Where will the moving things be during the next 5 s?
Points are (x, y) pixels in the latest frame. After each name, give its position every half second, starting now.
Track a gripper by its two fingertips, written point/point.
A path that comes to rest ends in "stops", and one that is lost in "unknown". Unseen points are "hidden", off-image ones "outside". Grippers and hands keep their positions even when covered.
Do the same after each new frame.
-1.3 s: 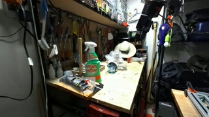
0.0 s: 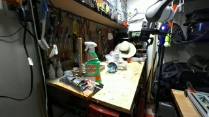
gripper: (146, 49)/(136, 48) (145, 49)/(135, 48) (144, 48)/(135, 47) (143, 51)/(134, 50) (138, 56)/(130, 54) (135, 57)/(127, 56) (134, 58)/(127, 56) (133, 59)/(125, 58) (132, 61)/(125, 60) (130, 61)/(126, 60) (128, 60)/(127, 60)

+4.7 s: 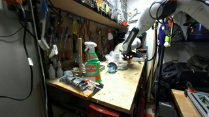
small red and white cup: (129, 59) (129, 59) (128, 57) (127, 55) (125, 53) (124, 53) (123, 54) (123, 54) (122, 57) (121, 59) (122, 60)
gripper: (129, 61)/(127, 60) (128, 60)/(127, 60) (128, 59)/(127, 59) (127, 58)/(126, 58) (126, 55)/(126, 55) (124, 54)/(124, 54) (124, 54)/(123, 54) (123, 57)/(122, 57) stops

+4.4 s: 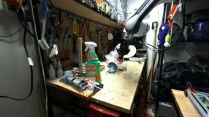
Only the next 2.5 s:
small red and white cup: (121, 59) (122, 60) (122, 61) (122, 63) stops
gripper: (121, 59)/(120, 59) (122, 59)/(121, 59) (122, 60)/(121, 60) (123, 61)/(120, 61) (124, 54)/(118, 53) (133, 50)/(127, 50)

